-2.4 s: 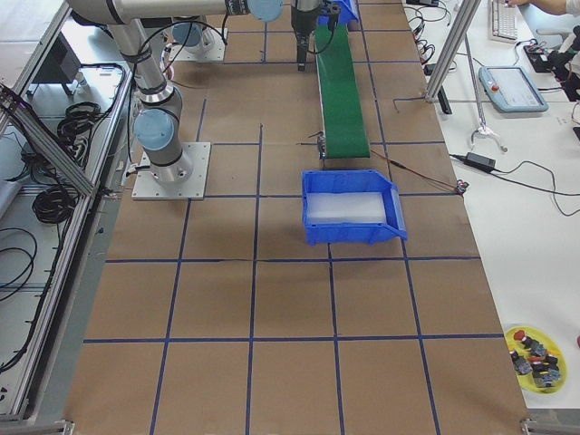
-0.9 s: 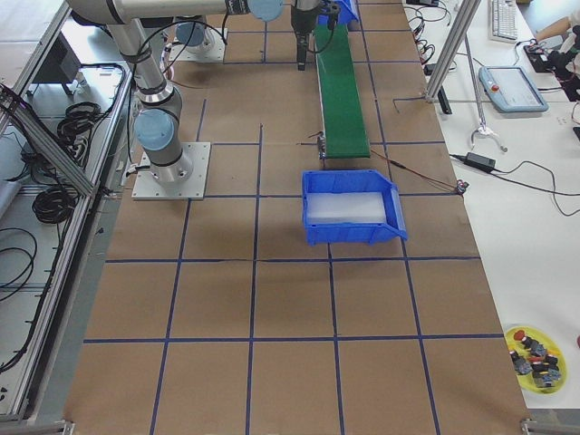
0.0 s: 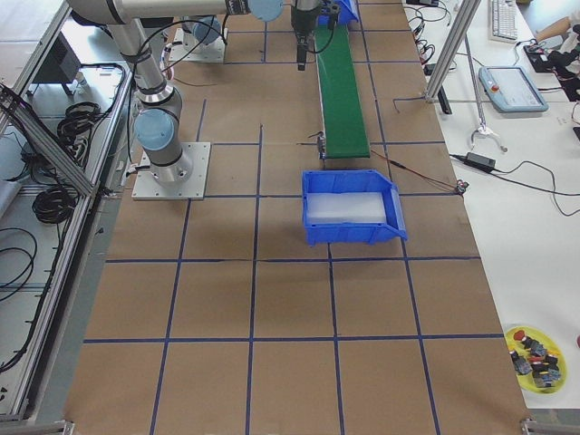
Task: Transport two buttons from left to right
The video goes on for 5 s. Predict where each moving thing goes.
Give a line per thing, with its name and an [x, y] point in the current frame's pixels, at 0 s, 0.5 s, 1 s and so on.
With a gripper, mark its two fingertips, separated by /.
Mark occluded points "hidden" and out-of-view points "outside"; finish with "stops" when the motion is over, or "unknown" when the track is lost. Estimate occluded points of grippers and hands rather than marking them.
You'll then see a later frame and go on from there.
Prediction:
robot's left gripper: outside outside outside outside outside/[305, 6] [302, 3]/[303, 12] [302, 6]/[303, 15] [303, 9]/[304, 14] [305, 6]/[306, 10] outside outside

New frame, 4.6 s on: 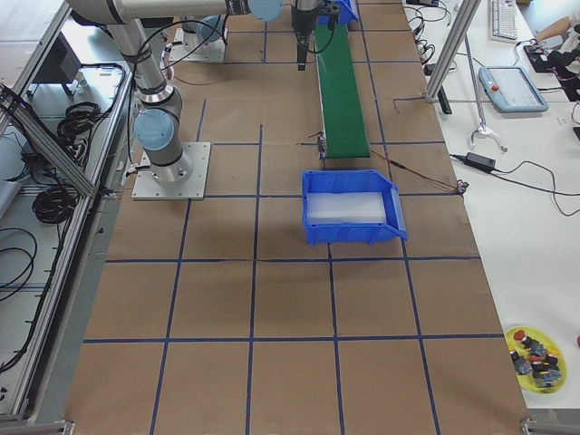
yellow-capped push button: hidden hidden hidden [334, 9] [333, 20] [332, 32] [332, 35] [333, 37] [333, 40] [333, 43] [334, 46]
robot's left gripper: outside outside outside [331, 8]/[332, 13] [329, 26]/[329, 31] [329, 31]/[329, 36] [335, 14]/[335, 25] outside/[339, 2] outside outside outside

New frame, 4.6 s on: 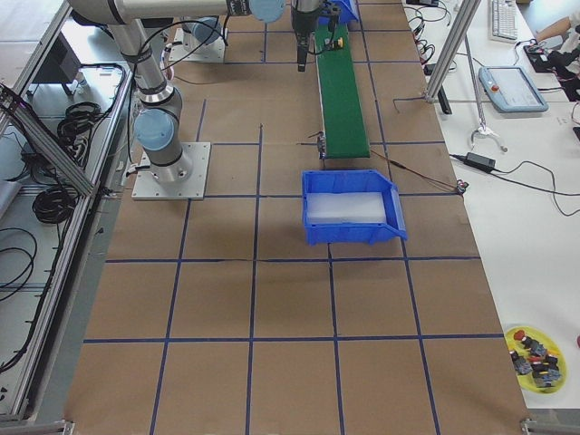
yellow-capped push button: [333, 43] [334, 46] [334, 49] [334, 51] [335, 54] [335, 56] [335, 59] [336, 62] [336, 65] [337, 68] [337, 71]
robot's left gripper: outside outside outside outside [327, 2]/[328, 11] [324, 6]/[326, 15] [325, 7]/[326, 14] [327, 4]/[328, 8] outside outside outside

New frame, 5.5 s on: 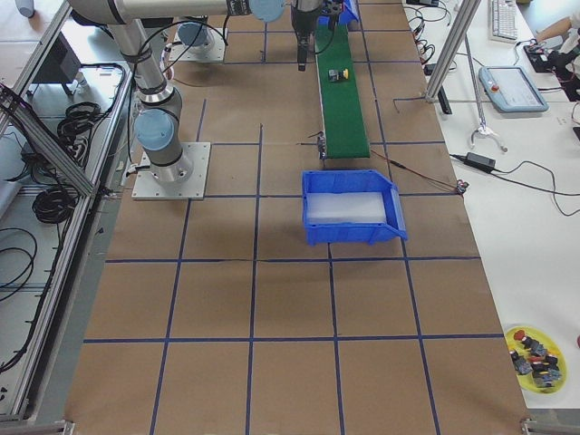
yellow-capped push button: [338, 75] [338, 79] [339, 82] [339, 85] [340, 89] [341, 92] [341, 96] [342, 100] [343, 104] [343, 108] [344, 113]
robot's left gripper: [333, 8]/[334, 12] [332, 19]/[333, 24] [329, 25]/[330, 29] [328, 27]/[330, 32] [330, 23]/[333, 31] [333, 10]/[338, 20] outside/[332, 1] outside outside stops
robot's right gripper: [304, 52]/[302, 70] [304, 52]/[302, 70] [314, 59]/[312, 77] [337, 74]/[336, 92] [344, 82]/[343, 100] [345, 81]/[343, 100] [347, 84]/[346, 103] [349, 88]/[348, 107] [347, 90]/[346, 109] [346, 95]/[345, 113] [344, 99]/[343, 117]

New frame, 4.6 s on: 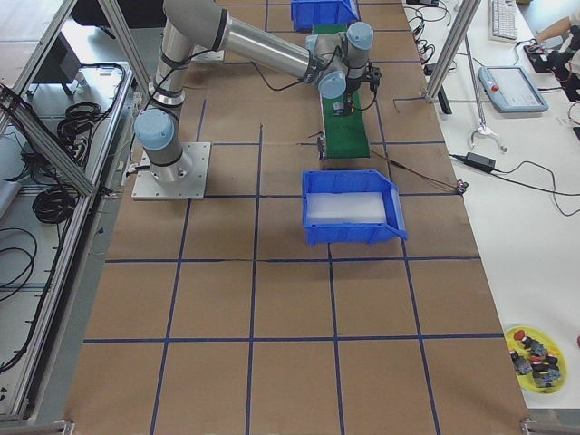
yellow-capped push button: [343, 109] [344, 114] [346, 118] [348, 126] [351, 139] [351, 157] [338, 188] [331, 198] [325, 209] stops
red-capped push button: hidden hidden hidden hidden hidden hidden [335, 65] [336, 68] [336, 72] [337, 75] [338, 79]
robot's right gripper: [346, 97]/[345, 115] [344, 100]/[343, 118] [341, 110]/[341, 123] [345, 120]/[345, 127] [350, 129]/[351, 137] [348, 156]/[348, 165] [334, 186]/[334, 196] [322, 200]/[322, 210] [322, 207]/[322, 217] [323, 205]/[323, 218] [328, 197]/[328, 219]

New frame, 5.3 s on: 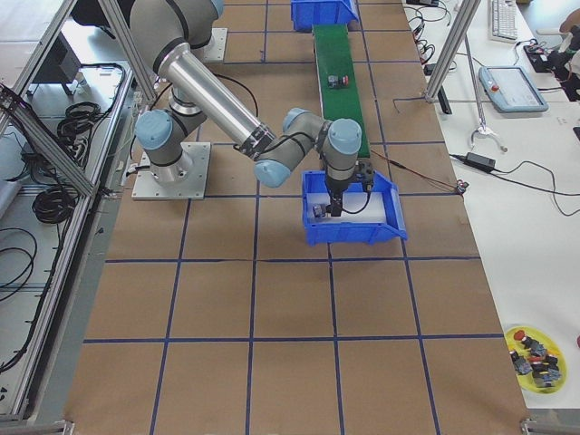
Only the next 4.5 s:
red-capped push button: [338, 82] [339, 85] [339, 88] [340, 92] [341, 95] [341, 99] [341, 103] [342, 106] [343, 111] [343, 115]
robot's right gripper: [335, 192]/[335, 216] [352, 152]/[353, 175] [351, 98]/[350, 118] [347, 87]/[347, 107] [345, 84]/[345, 104] [342, 83]/[344, 102] [345, 88]/[347, 107] [345, 94]/[344, 113] [345, 99]/[344, 118] [348, 103]/[348, 121]

